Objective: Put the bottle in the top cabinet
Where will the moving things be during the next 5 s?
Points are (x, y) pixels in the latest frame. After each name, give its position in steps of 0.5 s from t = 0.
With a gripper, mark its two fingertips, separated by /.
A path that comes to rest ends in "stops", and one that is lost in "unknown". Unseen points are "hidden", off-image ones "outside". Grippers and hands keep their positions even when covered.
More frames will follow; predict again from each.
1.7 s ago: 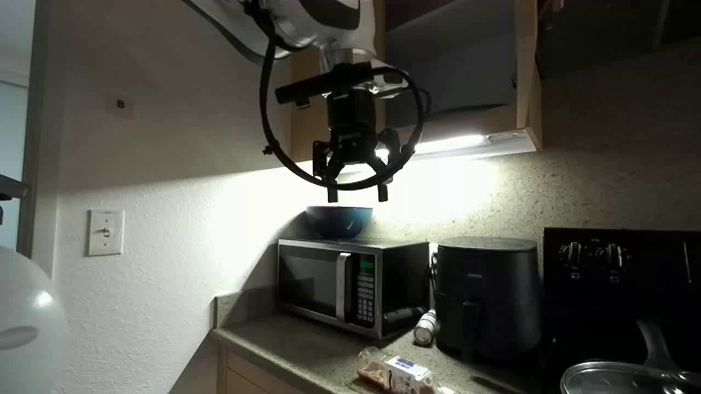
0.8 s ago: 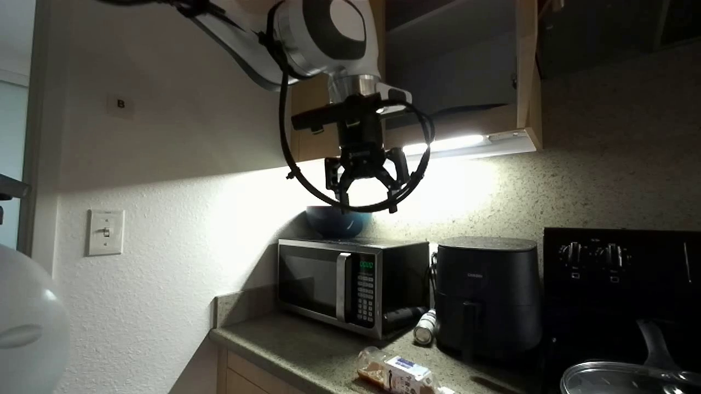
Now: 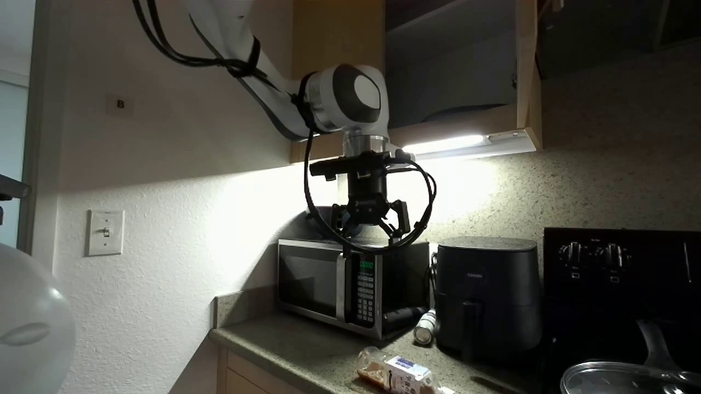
gripper: (391, 259)/(349, 257) (395, 271)/(353, 269) (401, 310)/(360, 305) (404, 322)/(364, 317) (405, 329)/(365, 324) (407, 355)/(366, 352) (408, 359)/(367, 357) (422, 353)/(386, 358) (424, 355)/(388, 360) (419, 368)/(390, 375) (421, 382)/(393, 383)

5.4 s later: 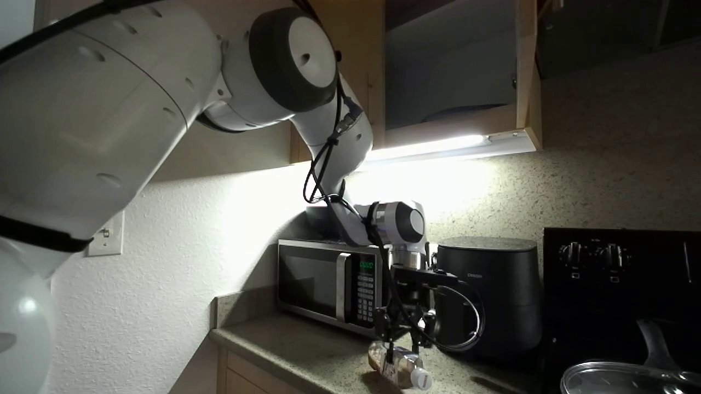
clear plastic bottle with white cap: (398, 366) (400, 360) (397, 337) (391, 318) (404, 281) (415, 247) (422, 224) (433, 183) (439, 135) (440, 130) (446, 104)
gripper: (414, 364)/(391, 362) (414, 364)/(395, 360) (409, 339)/(390, 335) (401, 318)/(382, 314) (416, 289)/(398, 288) (426, 237)/(409, 238) (429, 240)/(412, 242) (442, 163)/(427, 168) (449, 120)/(434, 128) (449, 122)/(434, 130) (455, 95)/(441, 103)

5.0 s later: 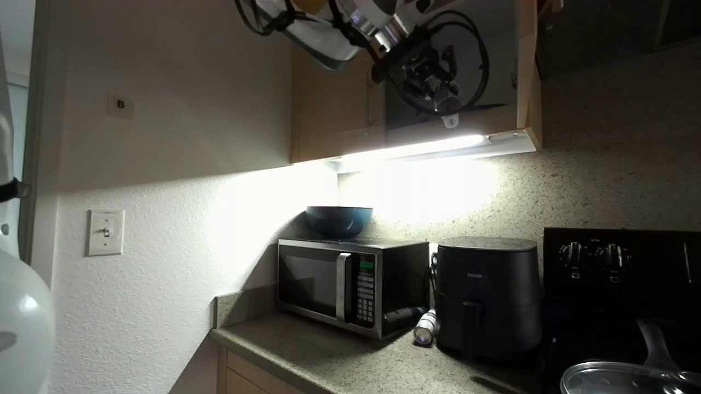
clear plastic bottle with white cap: (446, 104) (447, 84) (451, 76) (456, 69) (454, 69) (448, 75) (441, 82) (441, 86) (446, 88) (449, 91) (450, 93)
gripper: (455, 95)/(441, 103) (453, 73)/(440, 82) (453, 76)/(440, 85) (462, 59)/(449, 70) (463, 58)/(450, 70) (462, 59)/(449, 70) (452, 67)/(439, 77) (437, 87)/(423, 93) (445, 83)/(432, 90) (454, 83)/(441, 92) (464, 77)/(454, 89)

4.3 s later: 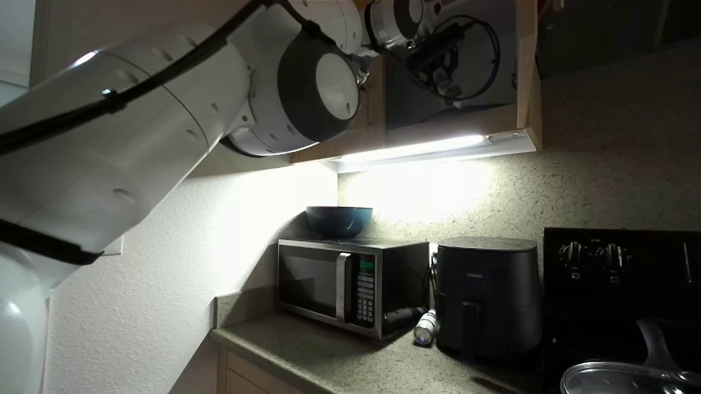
gripper: (452, 84)/(440, 92) (463, 75)/(452, 87) (462, 87)/(452, 98) (457, 86)/(442, 102) (455, 86)/(433, 107) (466, 68)/(444, 93) (474, 66)/(451, 91) (466, 64)/(444, 89) (463, 32)/(443, 62) (463, 31)/(442, 61) (432, 37)/(412, 64)

